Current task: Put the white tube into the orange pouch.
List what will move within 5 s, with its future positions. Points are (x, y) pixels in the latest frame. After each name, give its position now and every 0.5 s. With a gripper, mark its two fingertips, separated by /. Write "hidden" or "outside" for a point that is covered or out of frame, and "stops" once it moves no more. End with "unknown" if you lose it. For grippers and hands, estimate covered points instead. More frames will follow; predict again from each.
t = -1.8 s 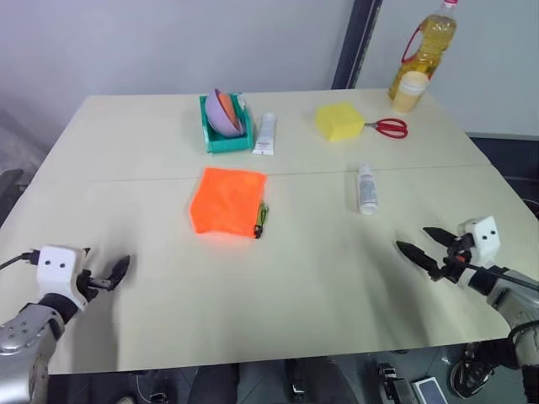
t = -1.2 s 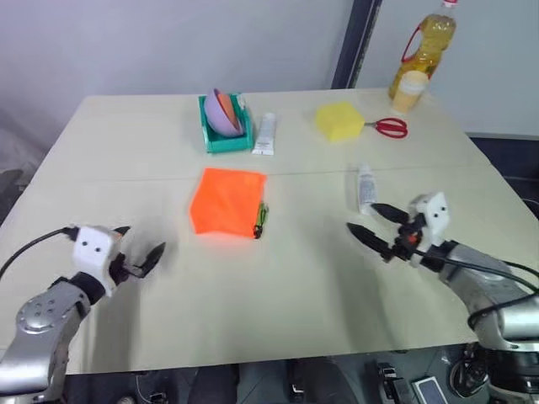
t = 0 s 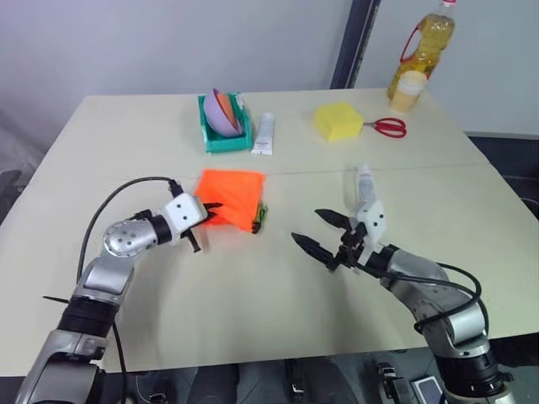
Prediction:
orange drawstring pouch: (228, 199) (232, 198) (235, 196) (237, 194) (236, 192) (238, 191) (242, 191) (241, 201) (238, 206) (235, 205) (232, 204)
white cylindrical tube: (366, 189) (366, 189) (366, 189) (364, 191) (353, 197) (315, 218) (282, 223) (266, 217) (252, 216) (244, 218) (241, 223)
left gripper: (223, 204)/(216, 214) (231, 200)/(226, 208) (239, 197)/(236, 201) (244, 192)/(242, 196) (242, 186)/(240, 190) (245, 184)/(243, 187) (253, 186)/(251, 190) (269, 205)/(267, 208) (270, 214)/(268, 217) (251, 209)/(249, 212) (236, 206)/(235, 209)
right gripper: (291, 233)/(314, 210) (314, 219)/(340, 202) (336, 205)/(365, 194) (347, 201)/(376, 193) (344, 210)/(368, 201) (317, 235)/(336, 222) (283, 240)/(302, 226) (267, 230)/(283, 217) (255, 225)/(269, 213) (256, 231)/(271, 212) (262, 247)/(280, 220)

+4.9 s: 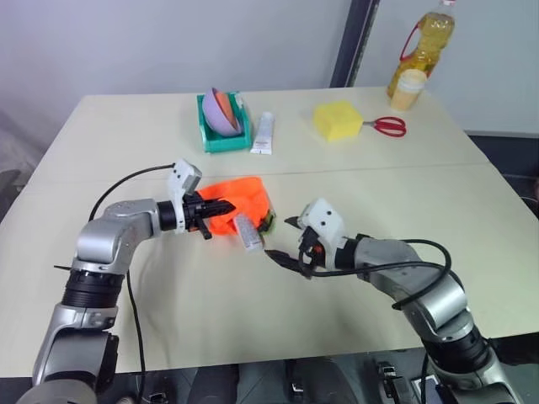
orange drawstring pouch: (232, 205) (230, 203) (220, 206) (207, 213) (207, 214) (203, 215) (201, 218) (211, 217) (221, 218) (227, 221) (234, 221)
white cylindrical tube: (243, 225) (237, 214) (233, 208) hidden hidden hidden hidden hidden (229, 215) hidden hidden
left gripper: (236, 206)/(234, 210) (239, 205)/(237, 209) (238, 215)/(236, 218) (228, 231)/(225, 234) (217, 233)/(215, 236) (211, 237)/(209, 240) (208, 244)/(206, 247) (208, 230)/(217, 245) (232, 205)/(247, 231) (262, 182)/(278, 211) (252, 181)/(272, 209)
right gripper: (264, 250)/(284, 221) (254, 235)/(267, 220) (246, 222)/(253, 216) (247, 222)/(255, 213) (254, 232)/(269, 218) (259, 221)/(275, 207) (254, 219)/(261, 213) (276, 199)/(280, 196) (293, 178)/(297, 176) (294, 171)/(297, 168) (307, 181)/(308, 178)

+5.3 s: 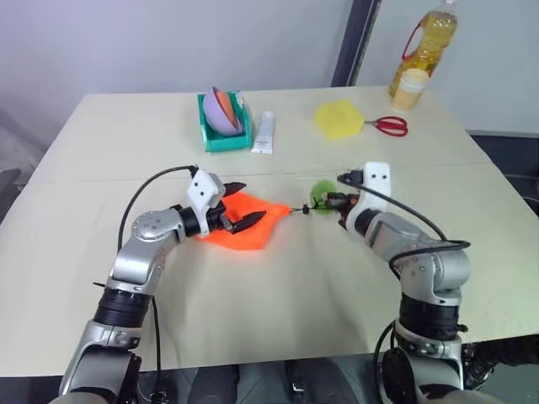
orange drawstring pouch: (238, 221) (239, 221) (235, 220) (231, 219) (227, 219) (228, 219) (228, 219) (227, 219) (224, 218) (222, 218) (218, 217)
left gripper: (247, 185)/(267, 211) (265, 191)/(280, 223) (269, 190)/(283, 219) (272, 189)/(286, 216) (275, 186)/(290, 213) (279, 191)/(288, 209) (283, 196)/(287, 205) (280, 202)/(282, 210) (269, 212)/(272, 228) (258, 222)/(261, 245) (250, 222)/(255, 257)
right gripper: (321, 199)/(323, 194) (317, 210)/(319, 207) (306, 196)/(309, 193) (295, 182)/(298, 179) (286, 171)/(290, 168) (286, 171)/(290, 168) (286, 171)/(290, 168) (289, 172)/(294, 168) (294, 174)/(305, 169) (300, 176)/(316, 169) (291, 187)/(318, 177)

